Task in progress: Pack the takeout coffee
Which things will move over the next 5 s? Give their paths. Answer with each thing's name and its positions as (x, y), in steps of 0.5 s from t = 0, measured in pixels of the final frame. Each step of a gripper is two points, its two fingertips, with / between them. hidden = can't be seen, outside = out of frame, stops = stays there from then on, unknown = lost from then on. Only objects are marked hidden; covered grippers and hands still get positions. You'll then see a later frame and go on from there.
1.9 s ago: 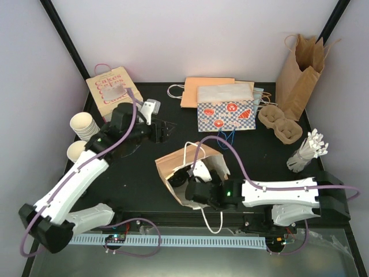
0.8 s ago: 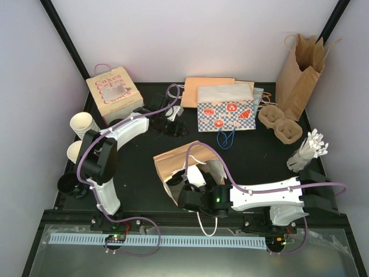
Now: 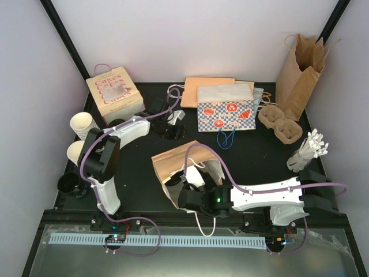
tan paper bag with white handles: (188, 173) (193, 170) (198, 170) (190, 174) (186, 171) (179, 168) (172, 165) (170, 163) stops
black lidded coffee cup: (174, 175) (179, 174) (186, 175) (177, 175) (171, 174) (163, 171) (156, 168) (154, 166) (155, 165) stops
left gripper: (189, 134)/(184, 140) (191, 140)/(187, 145) (197, 142)/(194, 146) (194, 139)/(190, 144) (173, 126)/(167, 139) (152, 157)/(142, 170) (147, 169)/(141, 181) (150, 173)/(147, 183) (153, 175)/(151, 183) (153, 176)/(150, 182) (152, 168)/(147, 176)
right gripper: (189, 171)/(206, 168) (193, 167)/(210, 165) (203, 163)/(220, 164) (196, 165)/(212, 164) (188, 164)/(204, 162) (179, 162)/(195, 159) (172, 158)/(188, 156) (170, 156)/(186, 154) (170, 156)/(186, 153) (174, 154)/(190, 152) (175, 153)/(191, 152)

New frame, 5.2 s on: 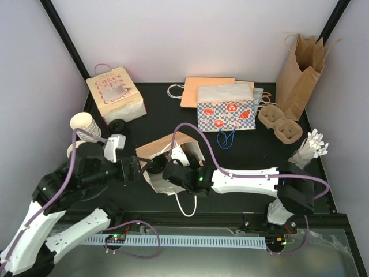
tan paper bag with white handles: (170, 162) (170, 162) (170, 162) (170, 162) (171, 162) (172, 160) (174, 159) (177, 160) (179, 162) (182, 163) (181, 159)
black lidded coffee cup: (156, 163) (156, 163) (156, 163) (156, 163) (156, 163) (157, 162) (159, 160) (162, 160) (164, 160) (166, 160) (168, 160)
left gripper: (151, 160)/(144, 171) (149, 131)/(146, 140) (155, 116)/(153, 123) (167, 117)/(163, 123) (174, 123)/(170, 129) (177, 126)/(173, 131) (180, 128)/(175, 133) (182, 129)/(177, 135) (184, 131)/(179, 136) stops
right gripper: (175, 153)/(191, 152) (175, 153)/(191, 152) (175, 153)/(191, 152) (175, 153)/(191, 152) (175, 152)/(191, 151) (176, 151)/(192, 150) (177, 150)/(194, 149) (180, 151)/(196, 151) (183, 152)/(199, 153) (185, 154)/(202, 155) (186, 157)/(202, 156)

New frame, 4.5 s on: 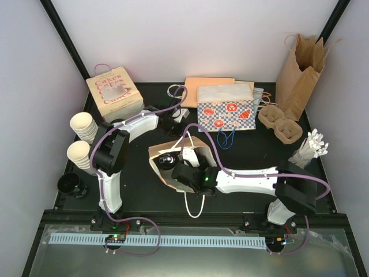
tan paper bag with white handles: (182, 163) (181, 159) (180, 155) (179, 152) (182, 153) (182, 150) (183, 149) stops
black lidded coffee cup: (167, 160) (168, 160) (169, 160) (171, 160) (173, 163) (173, 160) (173, 159) (175, 159) stops
left gripper: (186, 132)/(181, 137) (186, 131)/(181, 136) (186, 129)/(182, 134) (186, 128)/(182, 133) (187, 128)/(183, 133) (185, 125)/(181, 130) stops
right gripper: (186, 154)/(202, 155) (186, 158)/(202, 156) (187, 161)/(202, 157) (187, 164)/(202, 159) (190, 164)/(205, 158) (189, 159)/(203, 154) (189, 159)/(204, 153) (191, 161)/(206, 154) stops

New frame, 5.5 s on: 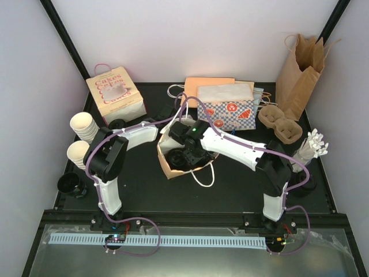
tan paper bag with white handles: (186, 149) (193, 152) (194, 152) (197, 153) (197, 153) (197, 153) (197, 153) (196, 153) (190, 150) (193, 159) (189, 170)
black lidded coffee cup: (177, 159) (186, 162) (187, 163) (189, 163) (189, 163) (189, 163) (189, 163) (188, 163) (178, 161) hidden hidden
second black lidded coffee cup: hidden (204, 151) (206, 151) (208, 151) (209, 151) (209, 151) (209, 151) (207, 151) (199, 152) (197, 153) (199, 163)
left gripper: (186, 125)/(182, 129) (182, 129)/(178, 134) (178, 130)/(174, 137) (170, 126)/(167, 137) (169, 131)/(162, 145) (177, 137)/(168, 151) (192, 137)/(184, 148) (192, 132)/(185, 142) (187, 134)/(181, 143) (196, 151)/(191, 159) (200, 163)/(196, 173)
right gripper: (192, 162)/(207, 156) (192, 156)/(207, 148) (193, 154)/(208, 145) (192, 151)/(207, 143) (192, 148)/(206, 141) (198, 144)/(211, 142) (213, 137)/(221, 145) (221, 130)/(225, 143) (225, 131)/(229, 145) (220, 136)/(224, 149) (221, 139)/(225, 153)

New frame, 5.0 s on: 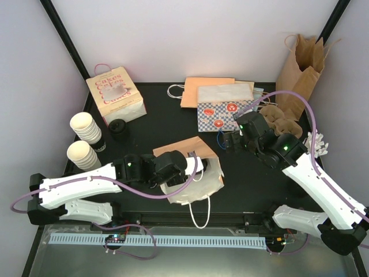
tan paper bag with white handles: (189, 170) (187, 177) (188, 177) (192, 173) (196, 169) (196, 171) (194, 166) (191, 161) (187, 158) (183, 157) (185, 156)
second black lidded coffee cup: (199, 164) (199, 170) (199, 170) (199, 166) (199, 163) (199, 164) (201, 159) (196, 156) (193, 155) (191, 155) (189, 154)
left gripper: (201, 163)/(197, 174) (201, 170)/(197, 181) (200, 170)/(196, 181) (201, 164)/(197, 175) (203, 159)/(197, 170) (204, 160)/(197, 172) (201, 155)/(194, 167) (193, 138)/(189, 152) (187, 133)/(182, 147) (182, 132)/(175, 146) (166, 133)/(159, 149)
right gripper: (221, 140)/(225, 153) (220, 143)/(224, 155) (217, 150)/(223, 164) (208, 166)/(217, 179) (201, 178)/(210, 190) (196, 173)/(204, 186) (199, 168)/(205, 182) (211, 145)/(215, 160) (211, 136)/(214, 151) (206, 134)/(209, 149) (200, 130)/(204, 144)

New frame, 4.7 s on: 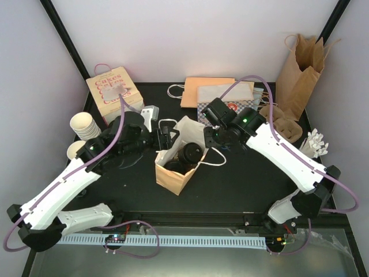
tan paper bag with white handles: (182, 156) (188, 155) (188, 156) (179, 161) (179, 160) (179, 160) (180, 160) (184, 158) (186, 158) (183, 162) (183, 164)
black lidded coffee cup: (174, 170) (182, 170) hidden (181, 174) (182, 174) (182, 174) (184, 173) (192, 170) (197, 167) stops
second black lidded coffee cup: (190, 155) (189, 153) (187, 152) (176, 155) (175, 155) (176, 155) (176, 155) (178, 154) (179, 152) (177, 156) (177, 158)
left gripper: (179, 132)/(172, 146) (154, 134)/(147, 151) (138, 127)/(135, 145) (138, 131)/(135, 148) (143, 127)/(138, 145) (149, 121)/(144, 138) (153, 116)/(149, 132) (149, 114)/(145, 131) (149, 116)/(144, 133) (155, 125)/(148, 140) (164, 132)/(153, 149)
right gripper: (204, 133)/(206, 148) (197, 128)/(203, 141) (186, 125)/(195, 138) (171, 131)/(181, 143) (185, 130)/(194, 144) (192, 139)/(200, 153) (195, 149)/(202, 163) (195, 148)/(206, 161) (202, 155)/(215, 163) (204, 164)/(214, 170) (205, 165)/(214, 172)

